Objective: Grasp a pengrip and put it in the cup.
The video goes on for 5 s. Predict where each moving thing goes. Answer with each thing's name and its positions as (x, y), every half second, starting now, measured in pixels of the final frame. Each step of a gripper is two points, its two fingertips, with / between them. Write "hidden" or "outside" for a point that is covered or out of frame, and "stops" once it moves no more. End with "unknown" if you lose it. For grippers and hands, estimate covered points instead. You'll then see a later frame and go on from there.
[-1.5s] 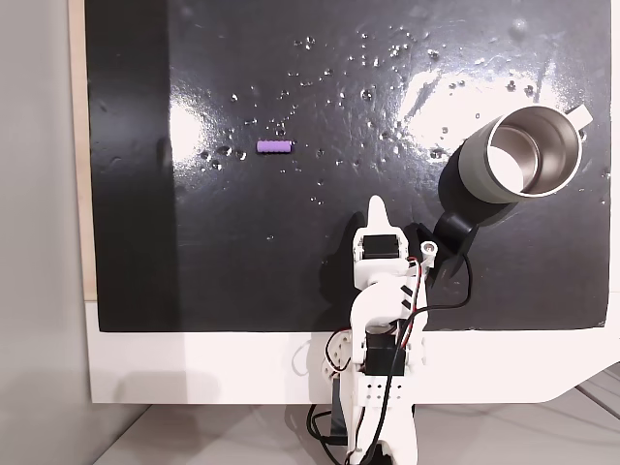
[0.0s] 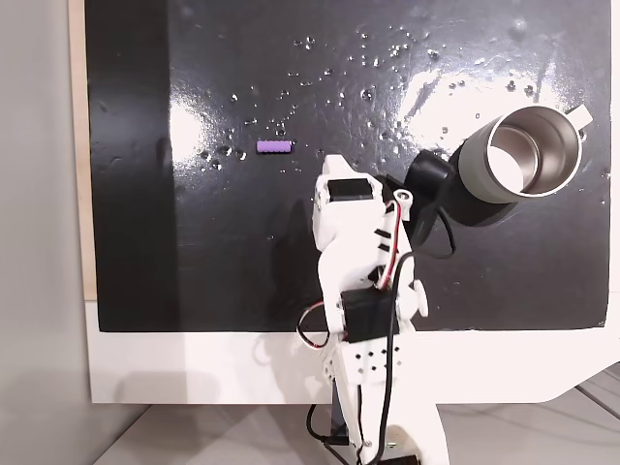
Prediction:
purple pen grip: (274, 146) (274, 146) hidden hidden hidden hidden hidden hidden hidden hidden (451, 159)
gripper: (331, 159)/(331, 159) (280, 130)/(280, 130) (252, 154)/(252, 154) (261, 157)/(260, 124) (266, 155)/(267, 123) (277, 159)/(278, 131) (277, 159)/(279, 136) (278, 159)/(278, 157) (276, 153)/(276, 153) (315, 152)/(315, 152) (426, 164)/(426, 164)

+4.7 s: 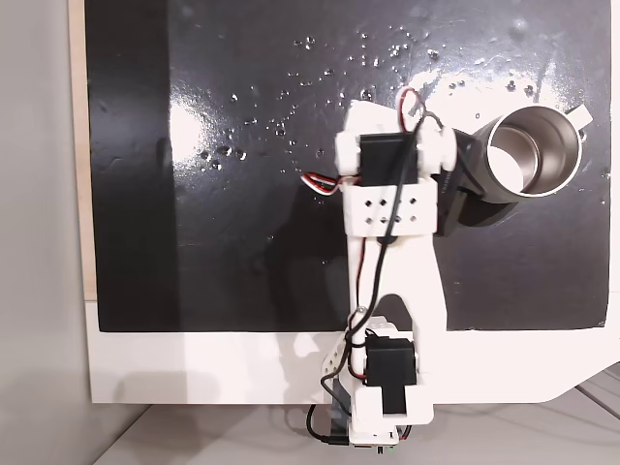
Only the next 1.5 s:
purple pen grip: hidden (470, 158) (547, 154) (557, 150)
gripper: (362, 156)/(362, 156) (476, 169)/(476, 169) (553, 157)/(553, 157) (553, 155)/(568, 136)

